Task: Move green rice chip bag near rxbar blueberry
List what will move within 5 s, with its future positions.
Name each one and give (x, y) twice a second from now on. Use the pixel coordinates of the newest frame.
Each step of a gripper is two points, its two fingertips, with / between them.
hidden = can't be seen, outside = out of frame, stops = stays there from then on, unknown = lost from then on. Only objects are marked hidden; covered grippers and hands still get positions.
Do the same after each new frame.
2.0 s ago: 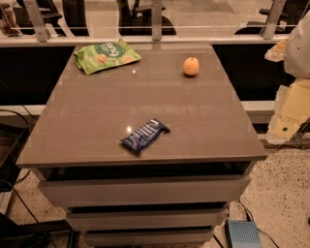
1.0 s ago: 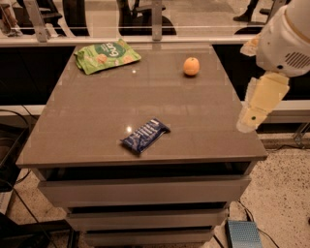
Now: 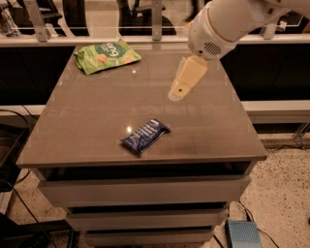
robot gripper: (174, 97)/(186, 30) (165, 92)/(178, 26) (160, 90)/(173, 24) (153, 86)/(167, 24) (136, 78)/(151, 25) (122, 72)/(136, 27) (110, 69)/(124, 30) (106, 70)/(120, 33) (99, 71)/(112, 38) (97, 73)/(110, 42) (98, 71)/(108, 45)

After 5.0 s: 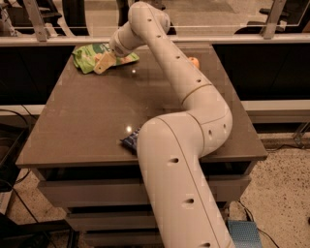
green rice chip bag: (105, 56) (105, 55) (106, 53) (113, 38) (124, 37) (130, 44) (126, 46) (128, 58) (137, 75) (149, 95) (157, 105)
robot gripper: (98, 71)/(108, 45) (103, 62)/(107, 49) (105, 57)/(107, 48) (112, 40)/(115, 31) (122, 39)/(125, 30) (128, 46)/(131, 36) (124, 46)/(127, 37) (126, 58)/(129, 48) (135, 76)/(138, 65) (147, 96)/(150, 85) (153, 107)/(155, 95)

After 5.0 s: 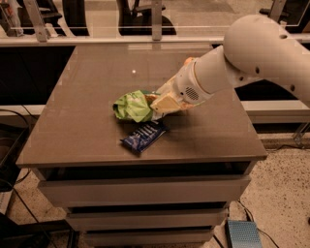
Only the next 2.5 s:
robot gripper: (153, 107)/(155, 95) (151, 106)/(154, 95) (151, 107)/(154, 93) (148, 114)/(160, 85) (143, 120)/(170, 70) (164, 109)/(194, 58)

